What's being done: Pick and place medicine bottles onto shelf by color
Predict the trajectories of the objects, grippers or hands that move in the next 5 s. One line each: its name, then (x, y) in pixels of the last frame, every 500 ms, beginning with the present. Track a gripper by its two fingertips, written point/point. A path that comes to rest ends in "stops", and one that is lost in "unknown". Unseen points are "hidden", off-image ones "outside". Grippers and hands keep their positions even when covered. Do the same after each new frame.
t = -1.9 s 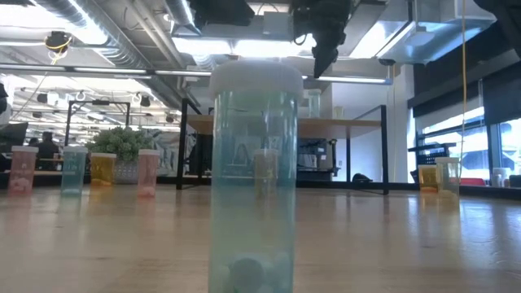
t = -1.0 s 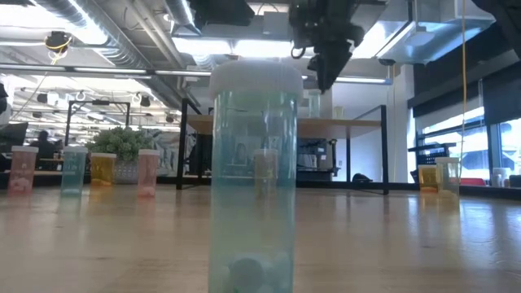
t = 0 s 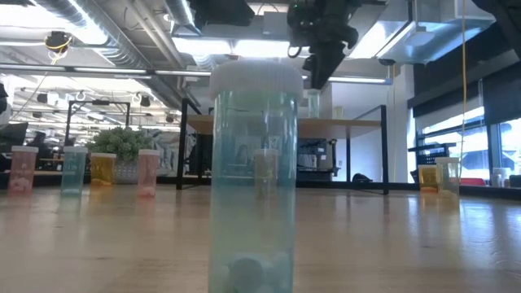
teal pill bottle: (314, 105) (313, 106) (313, 107) (308, 107) (305, 108) stops
robot's right gripper: (317, 90)/(312, 94) (316, 97)/(311, 101) (313, 97)/(311, 100) (308, 99)/(306, 101) (312, 106)/(312, 107) (313, 107)/(315, 108) (314, 110)/(316, 112) (313, 112)/(315, 113) (313, 112)/(315, 113) (310, 106)/(312, 107) (316, 79)/(319, 81)

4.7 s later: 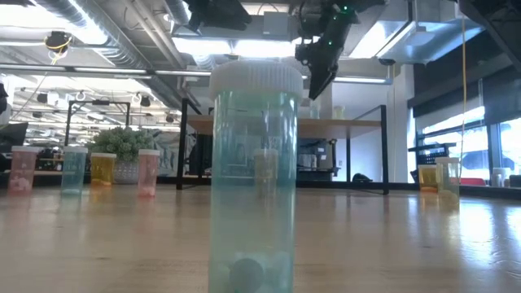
robot's left gripper: (246, 26)/(251, 20) (239, 35)/(243, 30) (186, 44)/(184, 33) (155, 50)/(148, 39) (156, 56)/(150, 45) (153, 70)/(148, 59) (151, 72)/(145, 60) (153, 72)/(147, 62) (156, 75)/(151, 64) (156, 80)/(153, 65) (157, 102)/(147, 90)
robot's right gripper: (311, 98)/(313, 99) (315, 58)/(316, 63) outside/(323, 7) outside outside outside outside outside outside outside outside

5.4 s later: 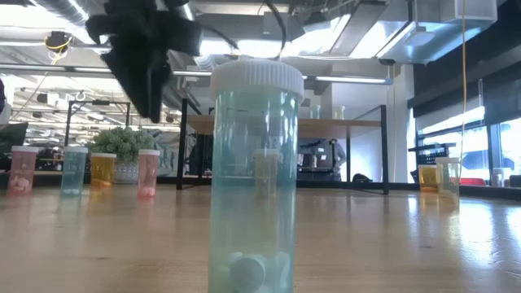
pink pill bottle: (147, 173) (147, 173) (147, 173) (147, 173) (147, 173) (147, 173) (147, 173) (147, 173) (147, 173) (145, 173) (169, 133)
robot's left gripper: (154, 122)/(142, 117) (155, 125)/(143, 121) (152, 135)/(141, 130) (157, 145)/(146, 144) (156, 146)/(147, 143) (154, 154)/(146, 152) (149, 158)/(143, 156) (153, 157)/(148, 156) (153, 157)/(150, 156) (149, 156)/(146, 154) (175, 114)/(172, 109)

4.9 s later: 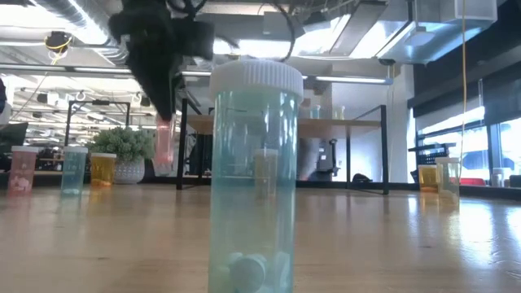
pink pill bottle: (164, 142) (195, 72) (217, 64) (213, 89) (210, 104) stops
robot's left gripper: (171, 122)/(168, 117) (200, 59)/(198, 52) (217, 47)/(216, 42) (211, 72)/(212, 70) (210, 97)/(212, 96) (212, 96)/(213, 96) (211, 97)/(212, 96) (212, 102)/(213, 101) stops

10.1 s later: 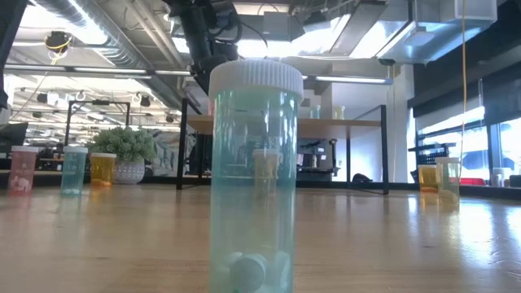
robot's left gripper: (216, 102)/(219, 102) (216, 102)/(218, 102) (216, 102)/(218, 102) (213, 107)/(216, 107) (211, 105)/(214, 106) (210, 102)/(213, 102) (212, 100)/(214, 101) (219, 74)/(222, 75) (203, 57)/(205, 53) (206, 83)/(206, 82) (207, 101)/(207, 101)

